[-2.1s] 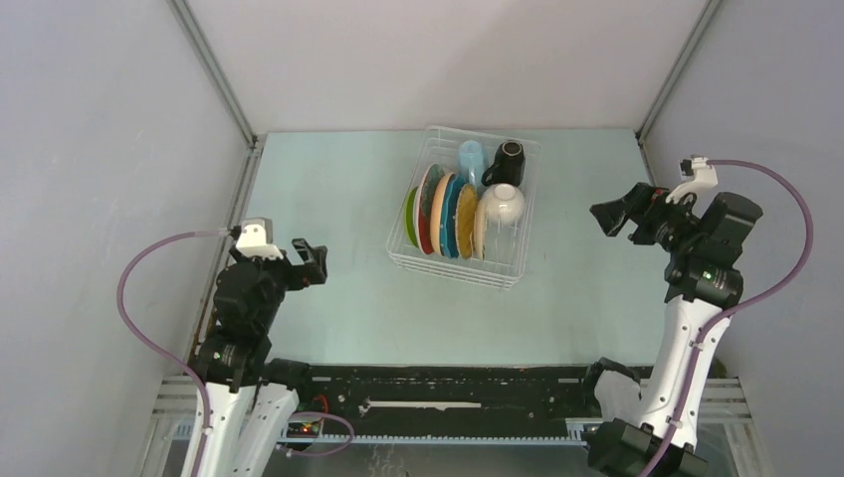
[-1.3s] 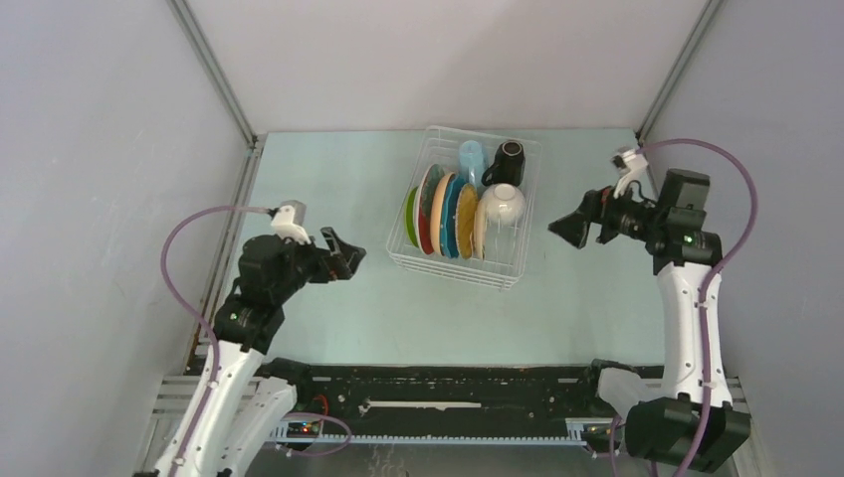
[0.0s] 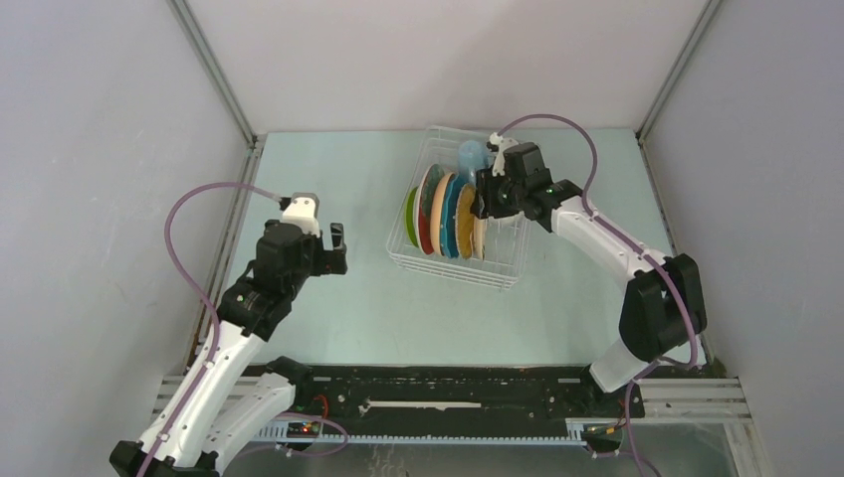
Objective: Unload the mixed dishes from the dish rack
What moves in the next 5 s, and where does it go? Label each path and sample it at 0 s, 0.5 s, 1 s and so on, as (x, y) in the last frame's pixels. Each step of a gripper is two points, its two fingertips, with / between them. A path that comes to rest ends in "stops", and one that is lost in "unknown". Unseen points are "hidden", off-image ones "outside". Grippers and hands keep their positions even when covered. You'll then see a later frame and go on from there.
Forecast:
small cream plate: (480, 229) (482, 227) (495, 213) (525, 190) (567, 166) hidden (602, 156) (598, 164) stops
robot's left gripper: (302, 244)/(343, 246) (304, 244)/(344, 246) (303, 244)/(344, 247) (302, 244)/(343, 246) (302, 243)/(343, 246) (301, 243)/(342, 245) (297, 243)/(338, 244) (295, 243)/(336, 244) (294, 238)/(334, 242) (349, 236)/(375, 239) (390, 222)/(416, 224)
robot's right gripper: (471, 211)/(487, 208) (478, 215)/(478, 215) (492, 200)/(492, 200) (532, 190)/(532, 190) (574, 165)/(574, 165) (597, 152)/(597, 152) (590, 162)/(590, 162) (580, 176)/(588, 170) (574, 173)/(597, 162) (555, 240)/(576, 228) (544, 249)/(563, 235)

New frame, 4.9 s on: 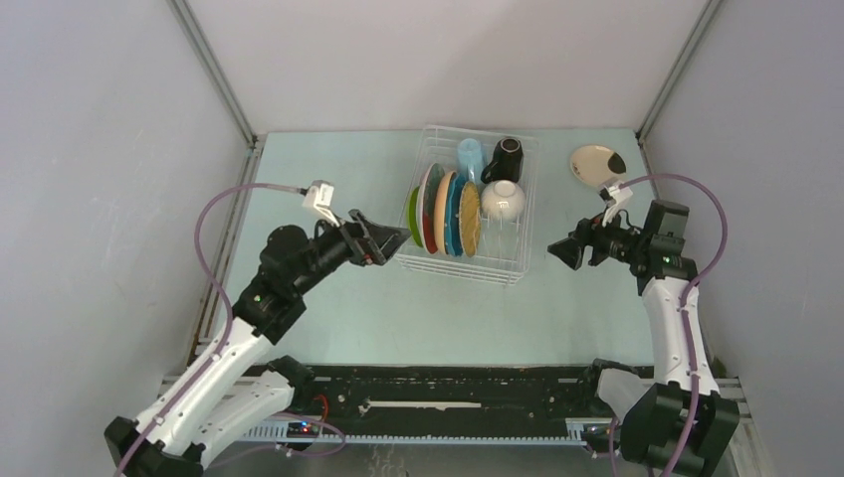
yellow woven plate: (470, 220) (470, 220) (470, 220) (470, 220) (470, 220) (469, 219) (468, 219) (468, 213) (465, 204) (432, 187) (352, 158)
robot's left gripper: (383, 228)/(408, 230) (432, 184)/(470, 193) (453, 177)/(492, 191) (467, 183)/(494, 194) (461, 189)/(476, 195) (461, 196)/(473, 201) (470, 199)/(470, 200) (470, 181)/(470, 181) (459, 177)/(460, 177) (410, 169)/(410, 169) (321, 153)/(321, 152)

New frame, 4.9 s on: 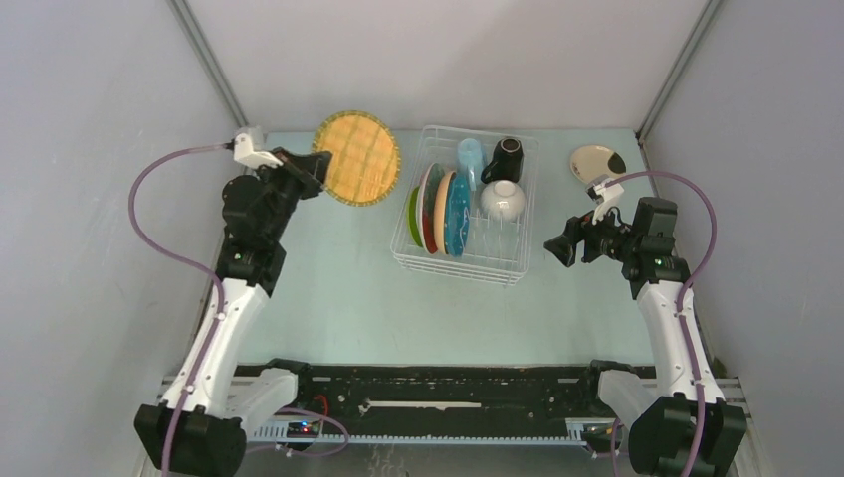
yellow woven plate: (356, 158) (322, 158) (307, 172) (306, 167) (305, 165) (305, 165) (305, 165) (303, 168) stops
robot's left gripper: (328, 153)/(329, 153) (293, 152)/(293, 151) (287, 184)/(287, 183) (285, 175)/(285, 171) (286, 177)/(285, 168) (283, 173)/(279, 158) (283, 172)/(279, 154) (282, 190)/(278, 164) (273, 207)/(277, 175) (297, 198)/(315, 172) (283, 202)/(317, 196)
robot's right gripper: (546, 243)/(568, 230) (550, 242)/(573, 228) (551, 241)/(574, 228) (551, 241)/(575, 228) (552, 242)/(576, 229) (552, 242)/(576, 230) (551, 243)/(574, 230) (548, 243)/(572, 230) (544, 244)/(567, 229) (526, 251)/(545, 234) (475, 226)/(489, 213)

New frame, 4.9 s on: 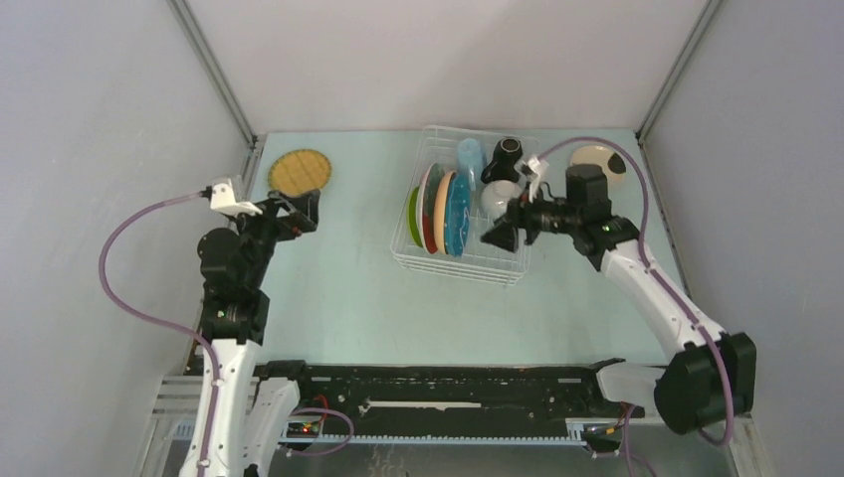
blue dotted plate: (458, 213) (458, 213) (458, 213) (458, 213) (458, 213) (458, 210) (460, 202) (468, 192) (497, 188) (542, 179) (600, 188)
robot's left gripper: (282, 196)/(316, 189) (286, 216)/(321, 209) stops
robot's right gripper: (481, 237)/(494, 223) (461, 178)/(469, 181) (453, 185)/(460, 188) (447, 188)/(453, 191) (445, 189)/(445, 189) (455, 190)/(455, 190) (461, 174)/(461, 174) (473, 175)/(473, 175) (500, 179)/(500, 179) (556, 163)/(556, 163) (607, 169)/(607, 169)

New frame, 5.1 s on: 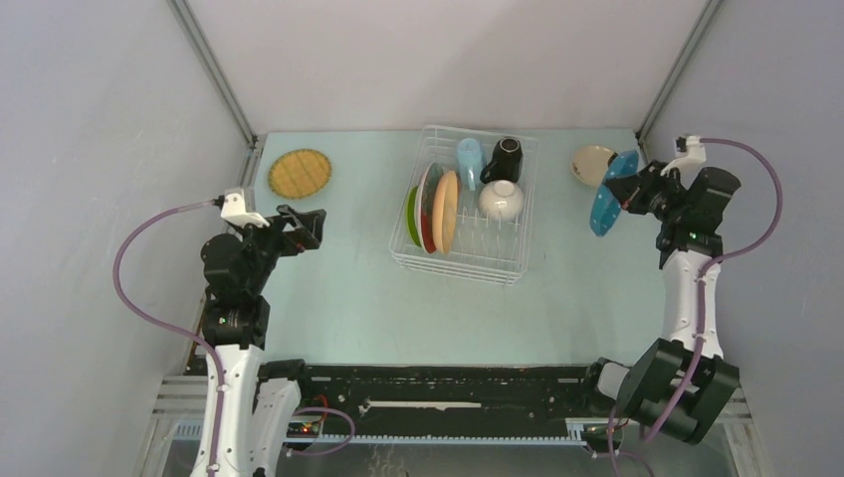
blue dotted plate: (613, 194) (613, 221) (618, 225) stops
robot's left gripper: (288, 215)/(322, 210) (291, 216)/(325, 212) (294, 217)/(328, 213) (296, 218)/(330, 215) (297, 218)/(331, 215) (309, 219)/(339, 214) (356, 225)/(388, 229) (400, 196)/(440, 211) (417, 179)/(455, 198) (418, 171)/(454, 193) (420, 173)/(455, 195)
robot's right gripper: (607, 180)/(607, 180) (592, 216)/(592, 216) (584, 231)/(584, 231) (589, 238)/(589, 238) (584, 236)/(604, 218) (549, 224)/(573, 203) (533, 247)/(553, 226) stops

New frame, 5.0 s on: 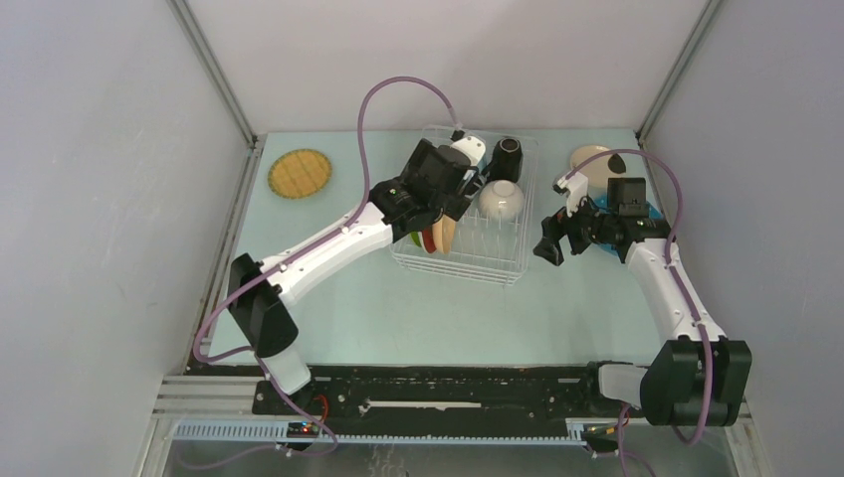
pale orange plate: (446, 212) (446, 212) (446, 212) (446, 212) (446, 212) (446, 212) (446, 212) hidden hidden hidden (446, 162)
robot's left gripper: (420, 173)/(455, 195) (420, 172)/(455, 194) (421, 171)/(456, 194) (421, 169)/(456, 193) (431, 178)/(459, 197) (435, 186)/(454, 198) (436, 188)/(440, 191) (440, 178)/(444, 180) (441, 162)/(445, 165) (439, 149)/(444, 152) (423, 139)/(428, 141)

